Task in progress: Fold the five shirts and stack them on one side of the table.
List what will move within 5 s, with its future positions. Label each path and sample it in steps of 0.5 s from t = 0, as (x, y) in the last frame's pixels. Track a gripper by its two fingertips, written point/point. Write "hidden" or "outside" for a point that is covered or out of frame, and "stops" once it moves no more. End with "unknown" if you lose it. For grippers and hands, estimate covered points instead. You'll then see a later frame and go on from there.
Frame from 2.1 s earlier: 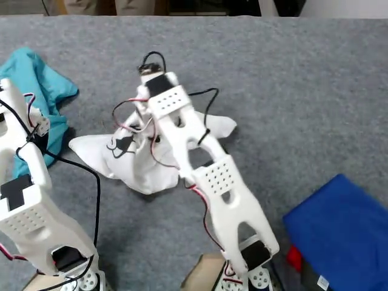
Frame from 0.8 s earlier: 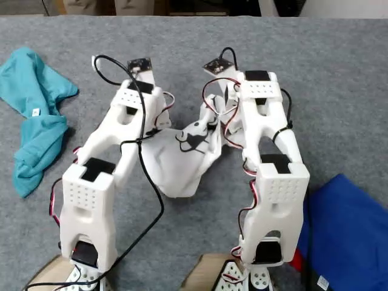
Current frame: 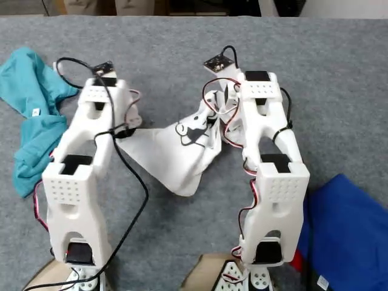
white printed T-shirt: (184, 148) (181, 137) (171, 139) (169, 139) (170, 140) (181, 141) (200, 156) (201, 167) stops
left gripper: (115, 143)/(119, 140) (90, 145)/(96, 142) (62, 154)/(73, 145) (68, 134)/(82, 125) (102, 136)/(113, 132) (113, 141)/(120, 137) (116, 166)/(122, 163) (110, 192)/(116, 189) (107, 196)/(115, 194) stops
right gripper: (227, 115)/(221, 112) (251, 104)/(240, 92) (276, 101)/(263, 86) (224, 122)/(210, 111) (219, 131)/(211, 127) (256, 141)/(249, 139) (298, 168)/(289, 164) (331, 183)/(319, 177) (311, 167)/(300, 159) (278, 143)/(268, 136) (245, 120)/(237, 113)

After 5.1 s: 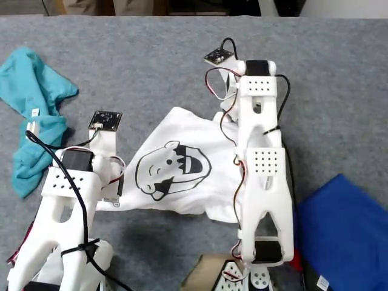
white printed T-shirt: (200, 169) (201, 166) (202, 163) (202, 161) (201, 164) (178, 160) (178, 160) (178, 160) (178, 160) (179, 159) (185, 155)
left gripper: (105, 196)/(118, 192) (126, 172)/(144, 169) (147, 148)/(170, 146) (171, 137)/(196, 134) (168, 149)/(173, 147) (135, 132)/(140, 129) (136, 134)/(142, 131) (138, 137)/(144, 134) (139, 138)/(144, 135) (139, 137)/(145, 134) (144, 136)/(153, 131)
right gripper: (239, 115)/(230, 108) (259, 110)/(252, 105) (280, 105)/(273, 102) (292, 102)/(286, 100) (287, 102)/(278, 99) (295, 102)/(279, 97) (269, 102)/(253, 95) (244, 102)/(227, 94) (230, 107)/(216, 101) (230, 102)/(223, 100) (256, 93)/(250, 90)

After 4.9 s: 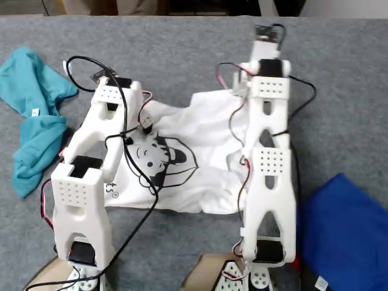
white printed T-shirt: (180, 155) (206, 154) (226, 157) (235, 163) (234, 162) (234, 163) (234, 166) (234, 169) (231, 167) stops
left gripper: (142, 135)/(147, 132) (154, 140)/(175, 124) (176, 151)/(208, 132) (199, 161)/(231, 149) (181, 129)/(215, 111) (185, 135)/(216, 115) (194, 147)/(212, 136) (203, 160)/(209, 158) (184, 135)/(211, 119) (185, 129)/(202, 118) (192, 124)/(198, 121)
right gripper: (246, 93)/(240, 90) (297, 94)/(291, 91) (331, 95)/(325, 92) (336, 96)/(330, 93) (336, 96)/(330, 93) (335, 96)/(330, 93) (332, 95)/(326, 92) stops

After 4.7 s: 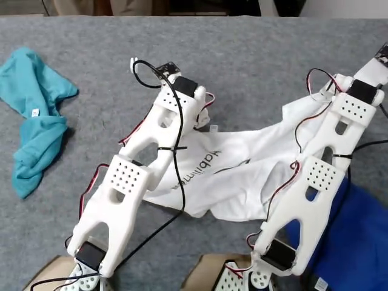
white printed T-shirt: (229, 166) (228, 165) (228, 163) (227, 162) (227, 162) (226, 162) (224, 160) (224, 159) (222, 154) (220, 148) (218, 148)
left gripper: (190, 131)/(196, 128) (194, 120)/(200, 116) (195, 110)/(205, 104) (191, 111)/(213, 94) (194, 116)/(212, 104) (192, 118)/(198, 115) (188, 106)/(194, 103) (188, 107)/(194, 104) (185, 99)/(192, 95) (183, 90)/(190, 86) (164, 87)/(171, 83)
right gripper: (330, 95)/(324, 92) (329, 95)/(324, 92) (329, 95)/(323, 92) (328, 95)/(323, 92) (327, 95)/(322, 92) (327, 95)/(322, 92) (327, 94)/(321, 91) (325, 92)/(319, 89) (323, 84)/(317, 81) (321, 75)/(314, 72) (319, 68)/(312, 65)

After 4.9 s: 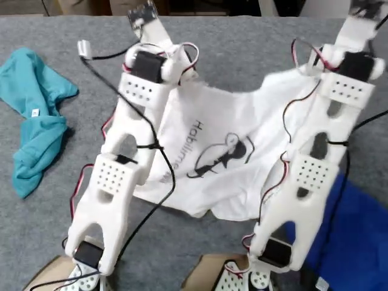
white printed T-shirt: (218, 144) (217, 165) (216, 185) (217, 188) (227, 203) (220, 185) (203, 155) (187, 126) (187, 153) (187, 164) (188, 167)
left gripper: (181, 84)/(188, 79) (99, 102)/(103, 100) (16, 121)/(17, 122) (0, 134)/(5, 133) (3, 169)/(13, 165) (21, 153)/(34, 148) (52, 106)/(63, 103) (84, 58)/(92, 57) (90, 98)/(98, 96) (103, 161)/(110, 159) (106, 177)/(113, 174)
right gripper: (319, 68)/(312, 65) outside outside (387, 68)/(387, 73) outside outside outside (269, 13)/(261, 16) (269, 95)/(262, 94) (268, 178)/(261, 176) (266, 215)/(259, 212)

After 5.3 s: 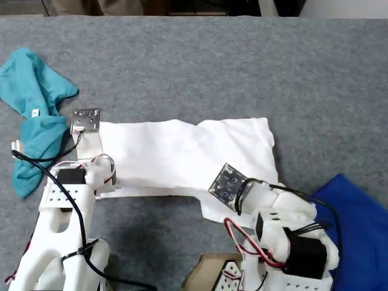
left gripper: (107, 182)/(114, 179) (102, 174)/(114, 170) (96, 167)/(114, 161) (88, 162)/(106, 153) (78, 161)/(94, 149) stops
right gripper: (267, 218)/(259, 216) (266, 215)/(257, 212) (266, 213)/(254, 207) (251, 204)/(237, 195) (227, 197)/(214, 184) (224, 200)/(212, 186) (222, 192)/(208, 179) (220, 197)/(207, 188) (219, 210)/(209, 205) (223, 218)/(214, 215) (231, 223)/(223, 219)

